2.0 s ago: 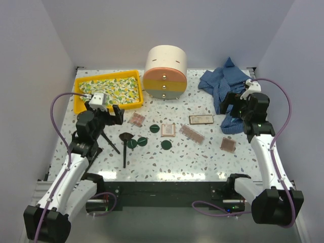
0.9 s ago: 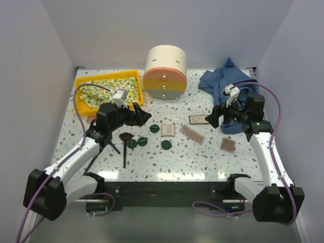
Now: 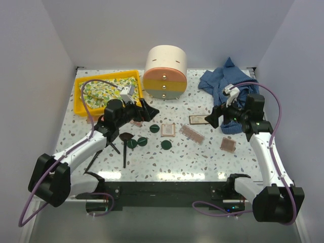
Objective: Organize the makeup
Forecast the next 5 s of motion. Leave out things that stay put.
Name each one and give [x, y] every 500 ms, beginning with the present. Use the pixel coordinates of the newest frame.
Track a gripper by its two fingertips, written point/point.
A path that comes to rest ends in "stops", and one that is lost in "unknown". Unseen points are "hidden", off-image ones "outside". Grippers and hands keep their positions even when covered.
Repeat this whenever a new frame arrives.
orange organizer drawer: [165, 75] [165, 75] [165, 75] [165, 75] [165, 75] [165, 75] [165, 75] [164, 76] [164, 82] stops
robot's left gripper: [146, 109]/[158, 111] [149, 107]/[161, 108] [152, 106]/[164, 106] [155, 102]/[166, 103] [162, 92]/[172, 91] [164, 82]/[171, 79] [163, 81]/[169, 79] [164, 77]/[167, 76] [162, 87]/[165, 86] [159, 90]/[169, 88] [152, 91]/[165, 92]

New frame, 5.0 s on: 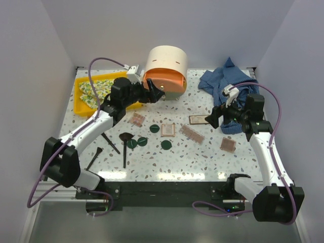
robot's left gripper: [151, 92]/[164, 93] [129, 100]/[146, 106] [120, 111]/[137, 117] [118, 111]/[135, 116] stops
robot's right gripper: [205, 118]/[218, 109] [204, 121]/[215, 110] [200, 131]/[209, 119] [194, 140]/[201, 126] [193, 144]/[200, 130] [194, 145]/[201, 131] [194, 146]/[201, 131] [195, 146]/[202, 132] [191, 142]/[199, 129] [189, 138]/[193, 131] [192, 137]/[197, 130]

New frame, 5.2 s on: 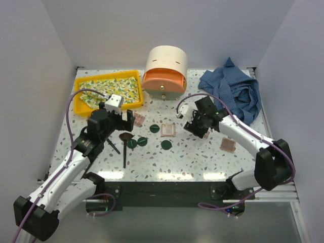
long pink-brown eyeshadow palette: [198, 130] [194, 114] [190, 103] hidden hidden hidden hidden hidden hidden hidden hidden
robot's left gripper: [117, 112]/[134, 117] [117, 112]/[134, 117] [116, 112]/[134, 117] [115, 112]/[133, 117] [115, 112]/[133, 117] [115, 112]/[133, 117] [115, 112]/[133, 117] [117, 113]/[134, 118] [124, 115]/[140, 121] [137, 131]/[151, 136] [145, 140]/[160, 145]
robot's right gripper: [195, 134]/[199, 125] [196, 122]/[198, 112] [181, 96]/[183, 85] [165, 74]/[168, 63] [162, 74]/[165, 63] [161, 75]/[165, 62] [162, 73]/[167, 59] [173, 92]/[179, 79] [194, 124]/[202, 113] [195, 122]/[204, 112] [196, 122]/[205, 112]

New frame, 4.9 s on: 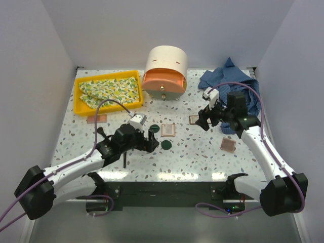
square peach palette with white label: [168, 130] [168, 130] [168, 130] [168, 130] hidden hidden hidden hidden hidden [171, 121] [170, 107]
robot's left gripper: [144, 138]/[159, 143] [149, 142]/[164, 147] [155, 142]/[170, 148] [158, 141]/[174, 146] [161, 136]/[178, 138] [159, 132]/[175, 133] [159, 130]/[175, 130] [161, 129]/[174, 130] [159, 131]/[172, 134] [163, 121]/[176, 126] [161, 107]/[174, 113]

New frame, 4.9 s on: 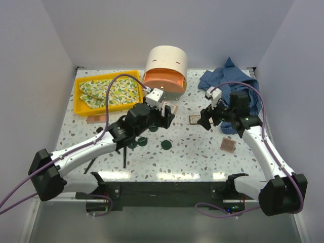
square peach palette with white label: [170, 109] [168, 90] [163, 83] [163, 78] [164, 75] [167, 68] [170, 64] hidden [165, 78] stops
robot's left gripper: [161, 109]/[174, 115] [159, 90]/[173, 96] [155, 83]/[168, 88] [155, 78]/[168, 83] [156, 75]/[169, 80] [158, 71]/[172, 76] [162, 65]/[175, 69] [159, 68]/[173, 71] [156, 67]/[173, 71] [142, 69]/[160, 75] [145, 73]/[158, 78]

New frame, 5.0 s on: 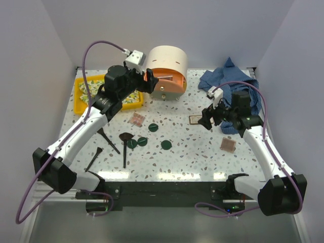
robot's left gripper: [145, 73]/[158, 79] [163, 75]/[166, 76] [165, 74]/[168, 75] [163, 70]/[166, 71] [158, 65]/[169, 69] [135, 62]/[152, 68] [116, 103]/[134, 108] [107, 108]/[126, 112] stops
robot's right gripper: [198, 121]/[208, 111] [198, 121]/[208, 111] [198, 121]/[208, 111] [199, 121]/[208, 111] [199, 121]/[208, 111] [199, 121]/[208, 111] [197, 126]/[204, 112] [202, 127]/[203, 111] [202, 122]/[202, 107] [200, 122]/[199, 107] [201, 126]/[199, 113]

